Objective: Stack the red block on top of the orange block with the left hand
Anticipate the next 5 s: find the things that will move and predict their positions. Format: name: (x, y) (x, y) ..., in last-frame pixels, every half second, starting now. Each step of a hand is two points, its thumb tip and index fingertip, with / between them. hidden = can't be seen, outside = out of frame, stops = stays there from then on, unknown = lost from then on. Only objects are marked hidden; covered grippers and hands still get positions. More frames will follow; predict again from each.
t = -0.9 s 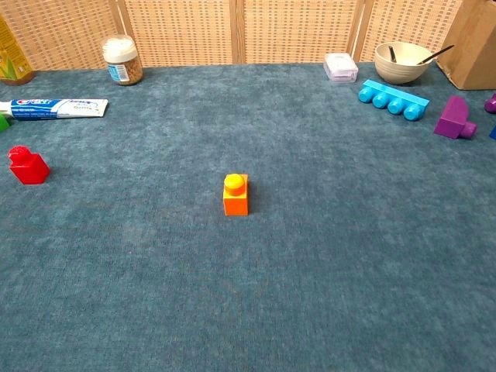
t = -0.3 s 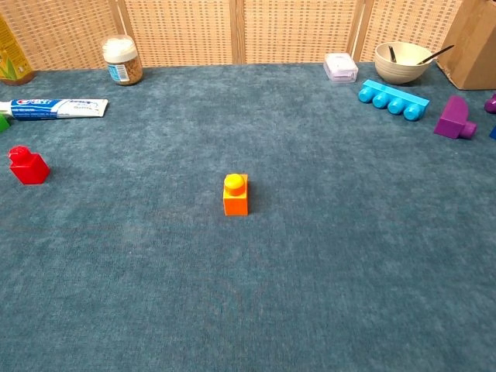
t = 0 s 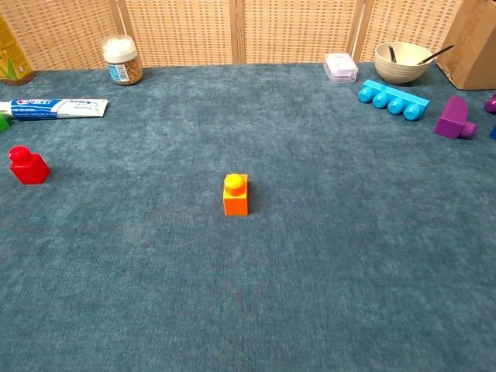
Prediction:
red block: (29, 166) (29, 166) (29, 166) (29, 166) (29, 166) (29, 168) (36, 157) (56, 148) (88, 138) (126, 141) (164, 150)
five-fingered robot hand: outside outside outside (2, 175)/(26, 139) (11, 180)/(33, 150) (29, 180)/(36, 157) (37, 169)/(45, 144) (56, 160)/(67, 134) (87, 152)/(100, 125) (126, 155)/(138, 127) (165, 164)/(174, 136)

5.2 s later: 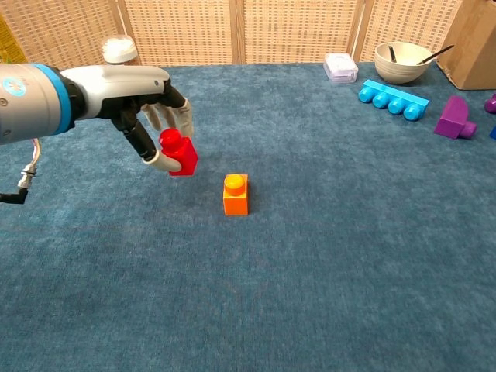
red block: (179, 153) (214, 158) (218, 166) (221, 167) (225, 168) (228, 170) (229, 174) stops
five-fingered robot hand: (180, 167)/(188, 139) (215, 173)/(222, 143) (219, 181)/(225, 151) (223, 181)/(228, 152) (227, 183)/(232, 153) (230, 185)/(235, 156) (230, 188)/(235, 158) (228, 190)/(234, 161) (222, 183)/(234, 148) (215, 171)/(234, 128) (156, 138)/(182, 92)

